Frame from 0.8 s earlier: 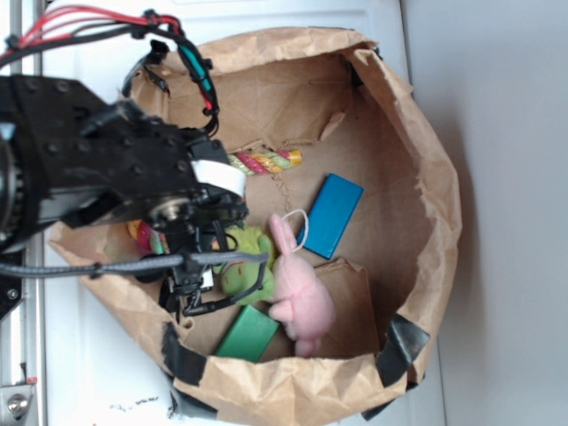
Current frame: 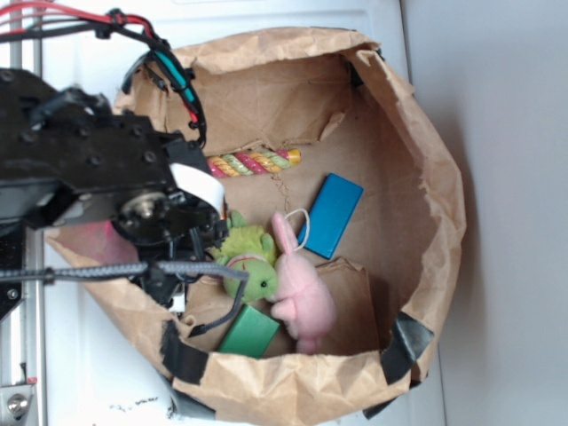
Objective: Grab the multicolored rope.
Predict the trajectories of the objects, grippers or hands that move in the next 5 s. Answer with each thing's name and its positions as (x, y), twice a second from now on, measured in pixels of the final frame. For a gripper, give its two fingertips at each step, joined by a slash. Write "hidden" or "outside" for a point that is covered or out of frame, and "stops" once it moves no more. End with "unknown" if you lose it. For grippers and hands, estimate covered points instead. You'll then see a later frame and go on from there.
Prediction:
multicolored twisted rope: (201, 186) (201, 186) (201, 186) (201, 186) (201, 186) (201, 186) (199, 190) (197, 197) (194, 200) (193, 200) (177, 217)
black robot gripper: (188, 201)/(176, 245) (184, 211)/(172, 255) (184, 217)/(172, 262) (190, 219)/(179, 264) (193, 219)/(183, 264) (195, 219)/(185, 264) (176, 211)/(188, 262) (171, 220)/(181, 247) (169, 224)/(176, 241) (166, 222)/(174, 240) (162, 222)/(169, 240)

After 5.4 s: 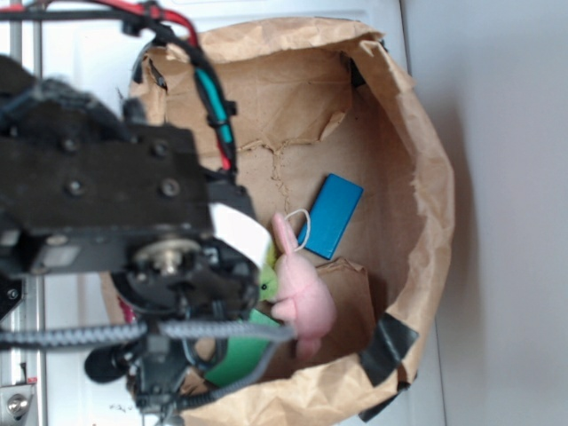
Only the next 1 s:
multicolored twisted rope: (170, 241) (204, 241) (224, 241)
black robot gripper: (172, 226)/(179, 247) (208, 228)/(215, 250) (229, 229)/(236, 252)

